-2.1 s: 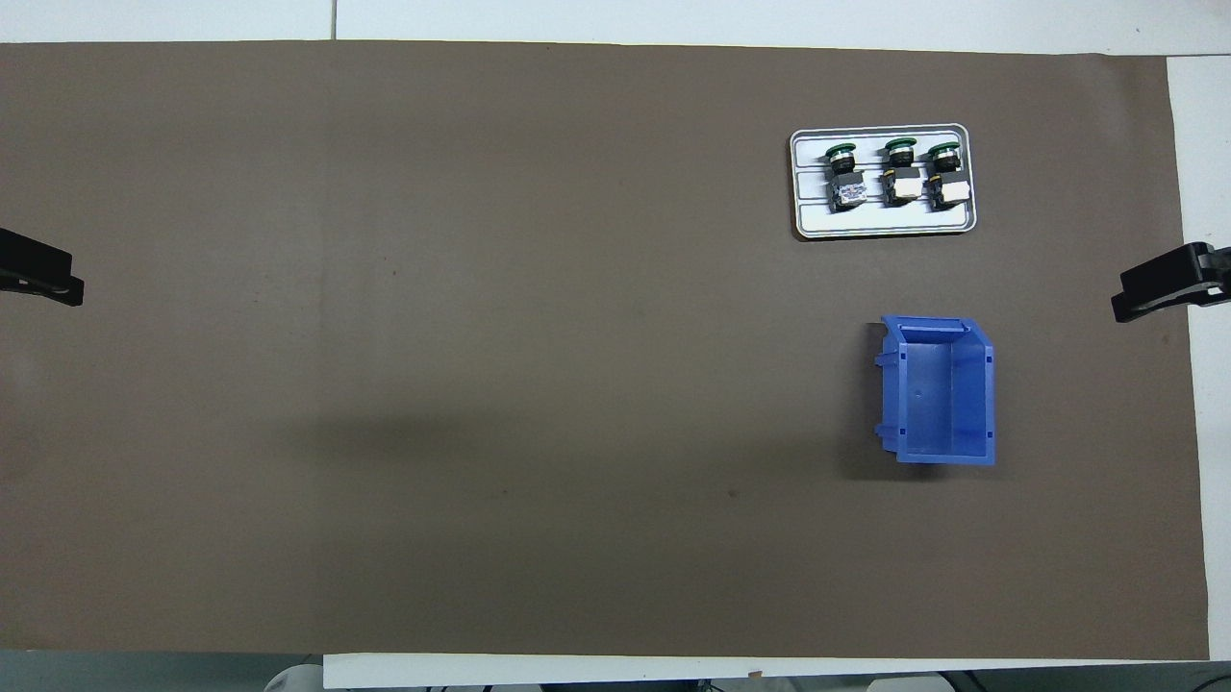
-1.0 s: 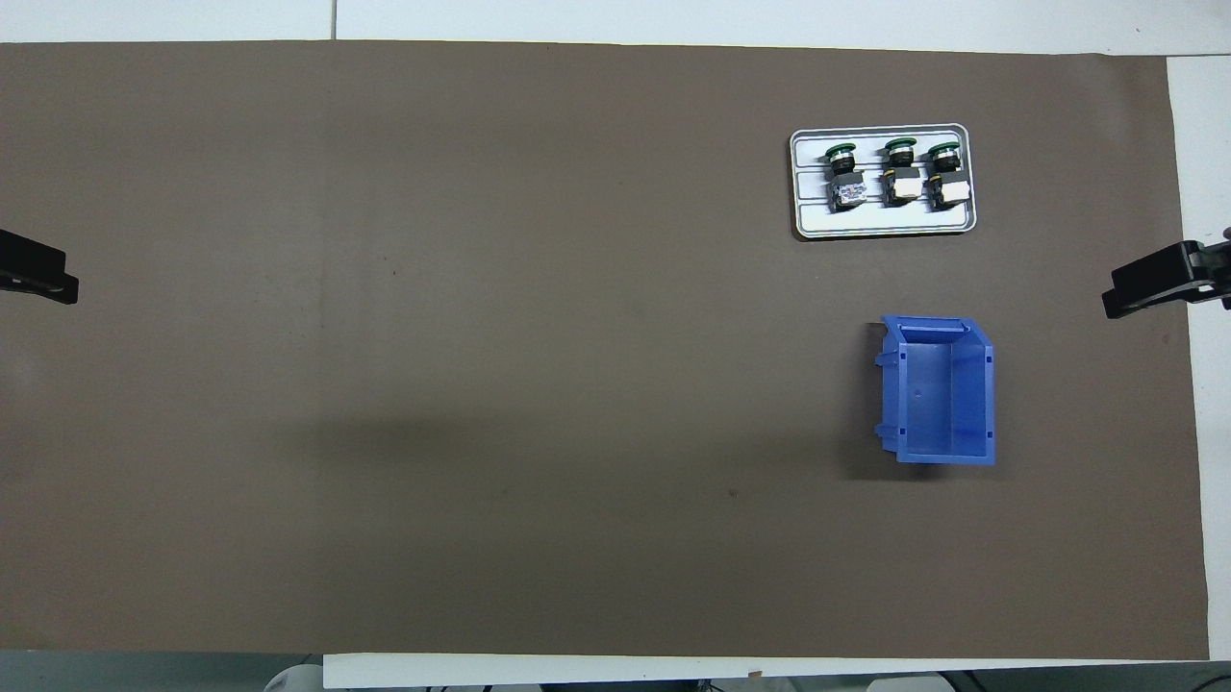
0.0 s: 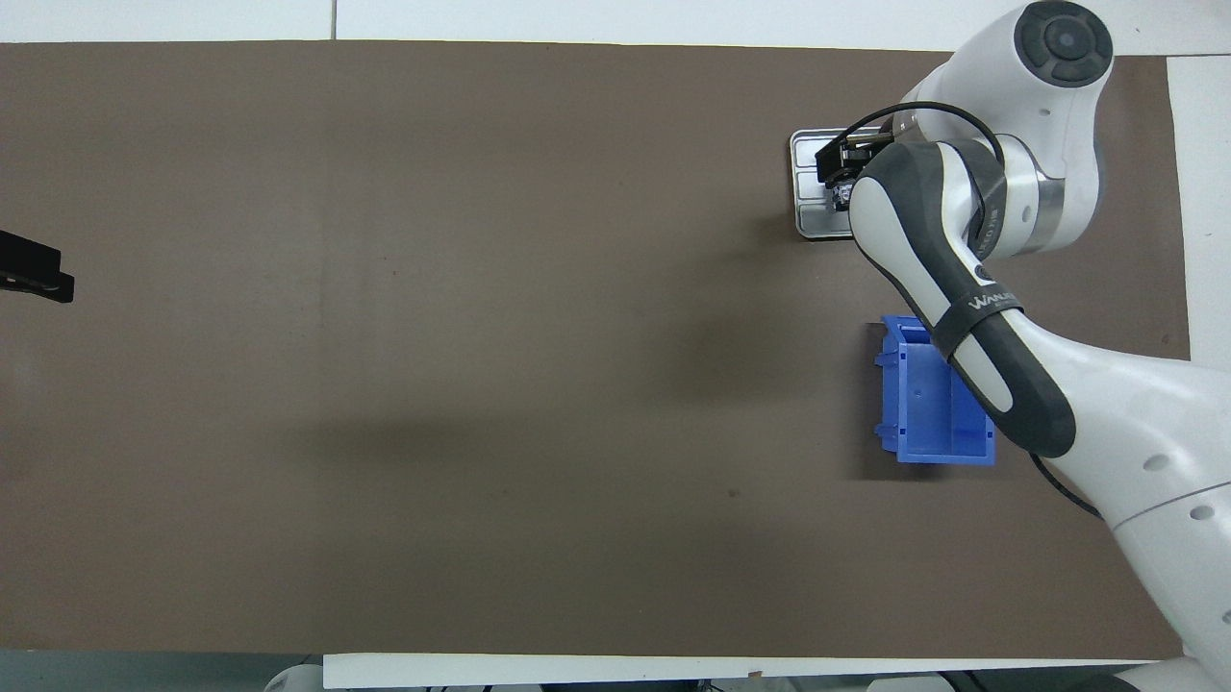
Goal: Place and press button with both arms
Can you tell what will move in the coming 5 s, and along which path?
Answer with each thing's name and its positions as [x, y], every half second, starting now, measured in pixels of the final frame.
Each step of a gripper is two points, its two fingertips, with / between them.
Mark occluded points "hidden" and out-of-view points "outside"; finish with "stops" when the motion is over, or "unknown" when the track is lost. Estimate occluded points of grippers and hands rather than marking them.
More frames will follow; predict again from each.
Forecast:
green push button: [844, 177] [844, 177] [844, 177] hidden hidden hidden hidden hidden [566, 317] stops
robot's left gripper: [56, 289]/outside [56, 289]/outside [56, 289]/outside [56, 289]/outside [53, 289]/outside [52, 289]/outside [51, 291]/outside [51, 291]/outside [52, 295]/outside [53, 295]/outside [165, 275]/[65, 324]
robot's right gripper: [901, 175]/[831, 181] [879, 177]/[817, 186] [857, 186]/[830, 191] [830, 190]/[799, 191] [670, 272]/[644, 254] [571, 324]/[564, 295] [561, 334]/[557, 304] [593, 307]/[575, 236] [826, 250]/[764, 186] [1115, 259]/[1012, 219] outside/[1132, 268]

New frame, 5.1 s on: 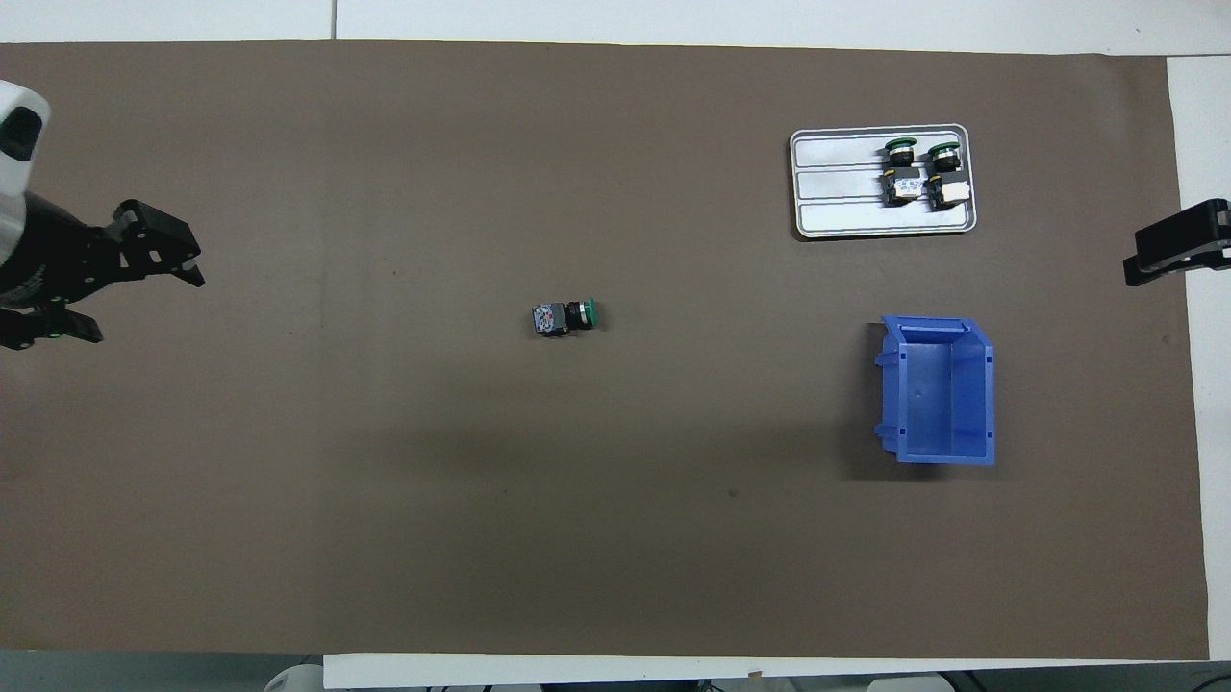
robot's left gripper: [185, 275]/[89, 327] [348, 266]/[284, 336] [456, 252]/[430, 328] [531, 278]/[529, 349] [556, 285]/[564, 351] [559, 280]/[570, 344] [562, 278]/[574, 338] [565, 279]/[577, 338] [570, 291]/[579, 340] [573, 303]/[578, 328] [571, 297]/[575, 319]
robot's right gripper: outside/[1135, 272] [1229, 289]/[1121, 296] outside/[1129, 305] stops

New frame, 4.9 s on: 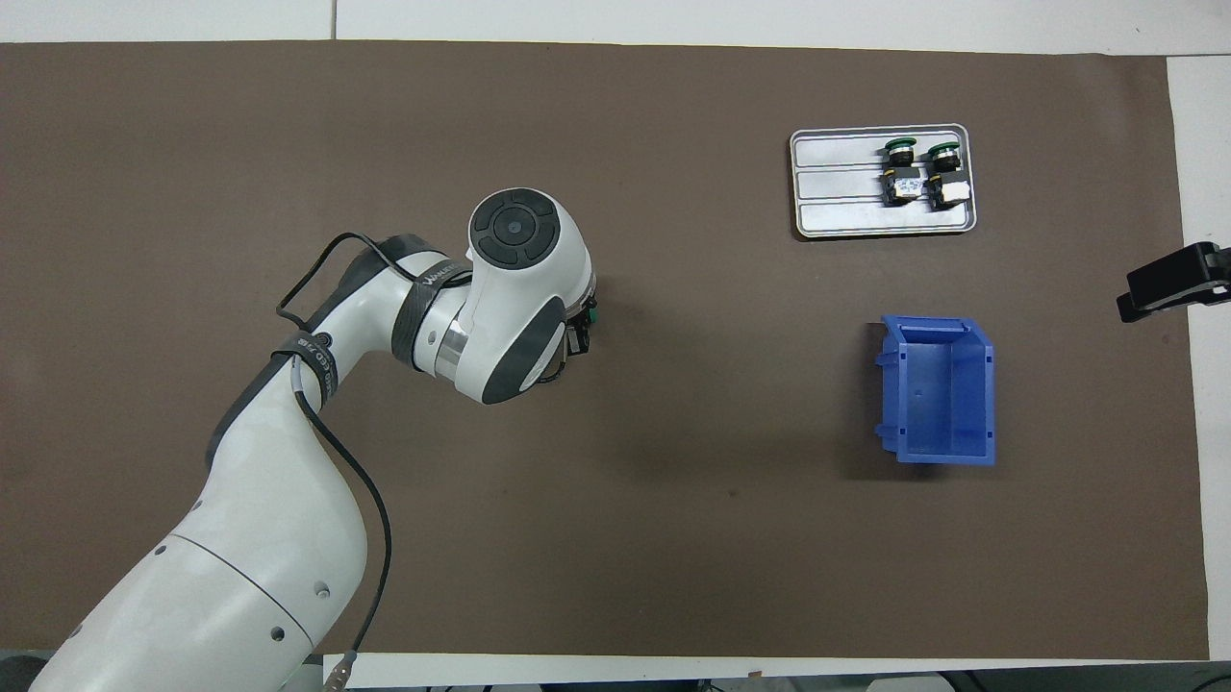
green push button: [566, 313] [529, 275] [514, 275] [508, 284] [494, 301] [502, 311] [512, 309] [513, 298] [514, 293] [518, 295] [523, 298]
robot's left gripper: [572, 298]/[576, 321] [532, 260]/[536, 284] [514, 263]/[517, 288] [512, 268]/[511, 293] [493, 285]/[490, 311] [507, 298]/[504, 323] [513, 298]/[510, 323] [515, 286]/[515, 311] [517, 276]/[518, 301] [523, 281]/[524, 305] [531, 283]/[533, 307]

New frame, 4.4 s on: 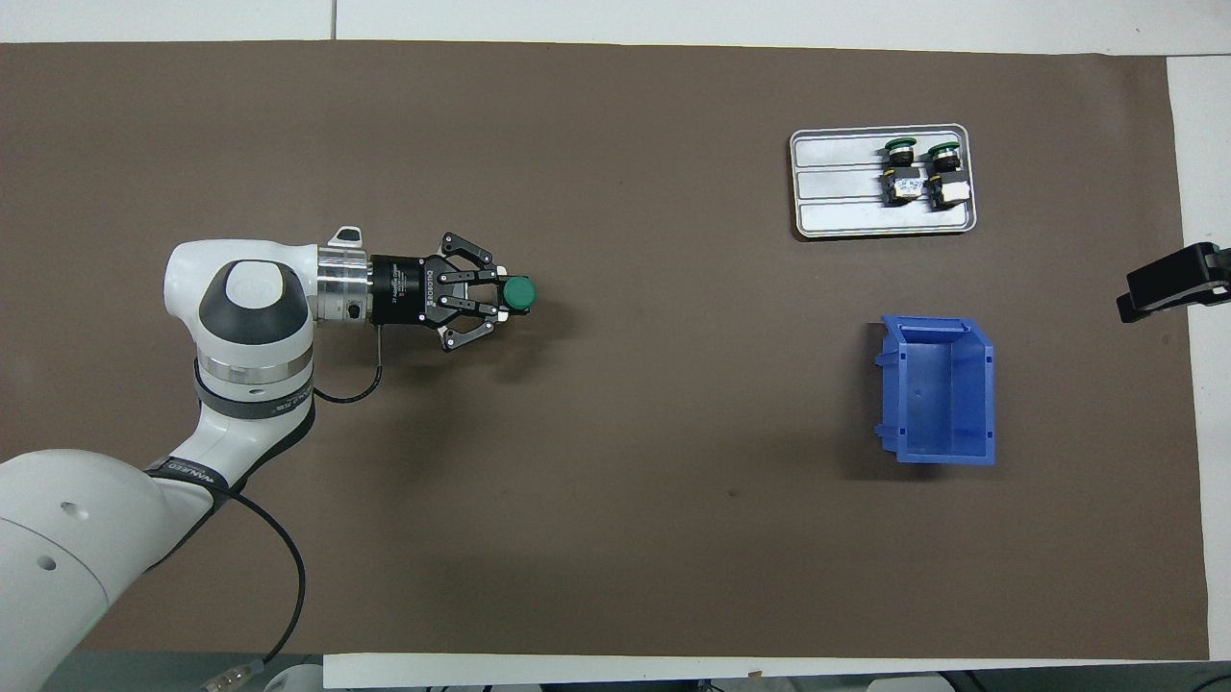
robot's left gripper: [521, 279]/[522, 304] [528, 281]/[530, 306] [532, 285]/[534, 309] [532, 286]/[535, 310] [532, 289]/[535, 313] [532, 289]/[535, 313] [531, 289]/[534, 313] [521, 273]/[528, 328] [511, 259]/[520, 327] [485, 261]/[489, 334] [461, 257]/[444, 332]

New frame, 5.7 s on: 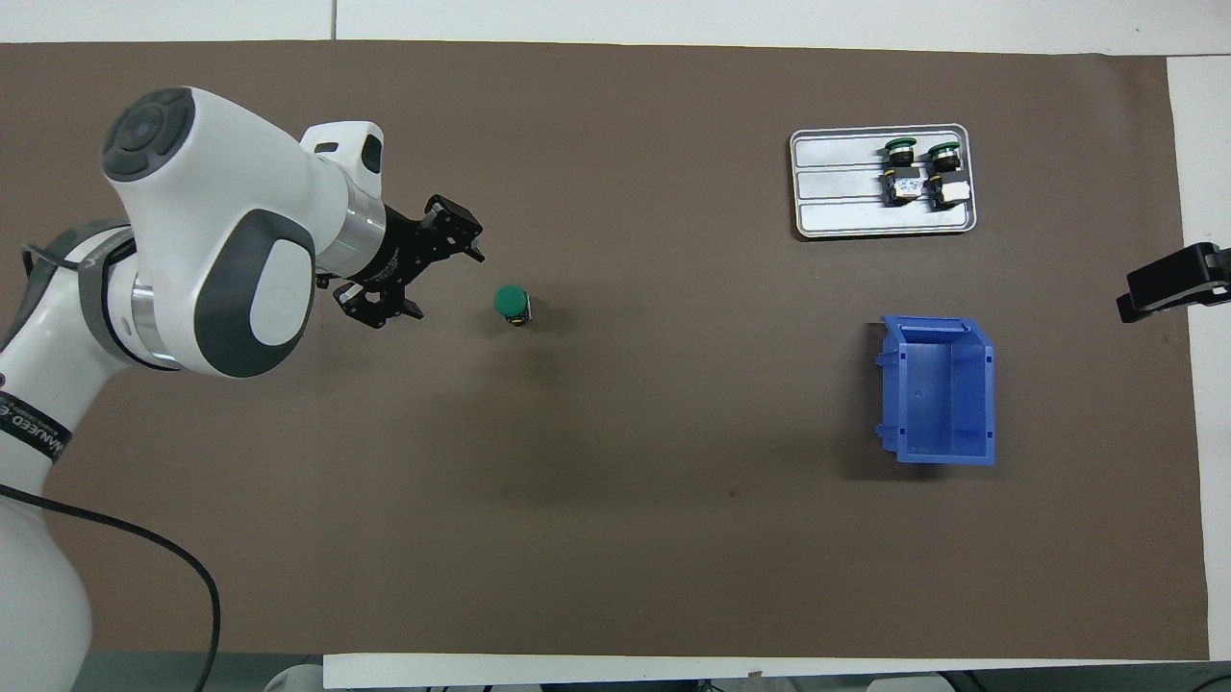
robot's left gripper: [471, 252]/[416, 306] [499, 277]/[476, 290] [508, 297]/[507, 298] [508, 299]/[507, 299] [511, 283]/[491, 293] [479, 251]/[410, 289] [333, 262]/[251, 291] [178, 287]/[84, 307] [106, 303]/[1, 327] [81, 265]/outside [83, 272]/outside
robot's right gripper: outside/[1129, 310] outside/[1129, 310] outside/[1129, 310] outside/[1129, 310] outside/[1128, 310] [1128, 275]/[1022, 283] [859, 258]/[759, 259] [593, 259]/[507, 253] [546, 269]/[473, 273] [541, 294]/[478, 302] [531, 303]/[504, 308]

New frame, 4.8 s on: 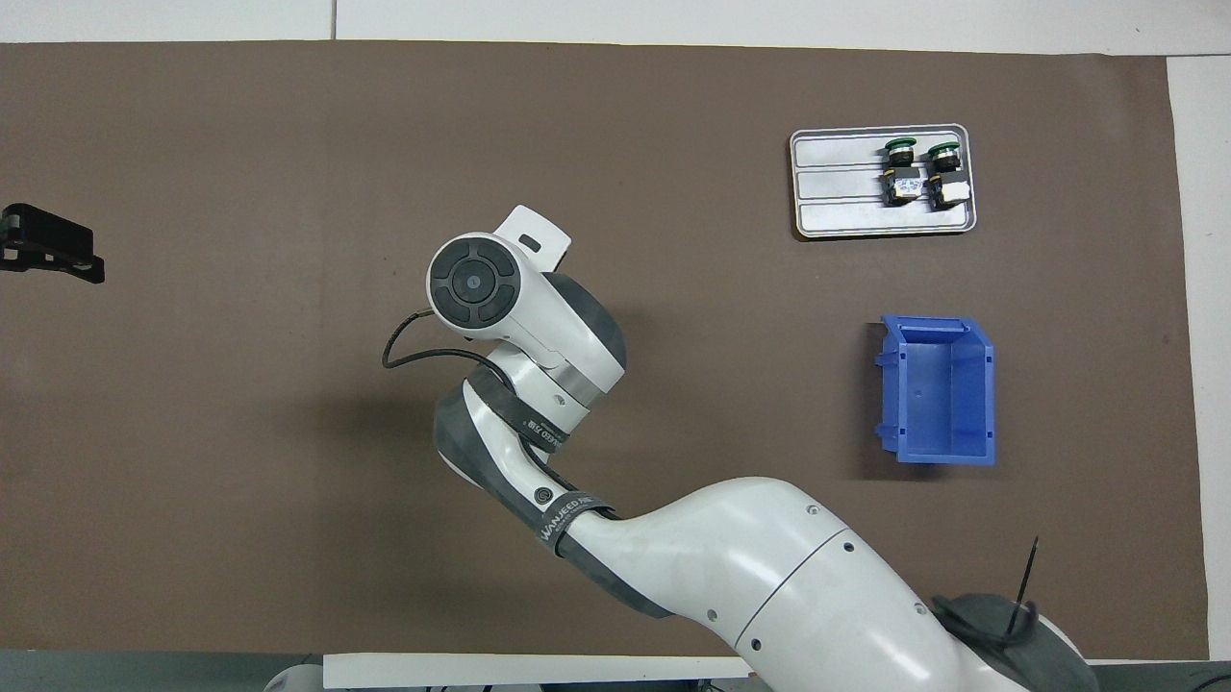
robot's right gripper: [540, 298]/[491, 308] [547, 289]/[522, 293] [780, 271]/[751, 274] [968, 357]/[939, 359] [951, 371]/[924, 373] [955, 372]/[928, 374] [943, 373]/[918, 375] [953, 371]/[909, 375] [967, 361]/[919, 365] [1081, 324]/[994, 329] [1229, 275]/[1117, 283]

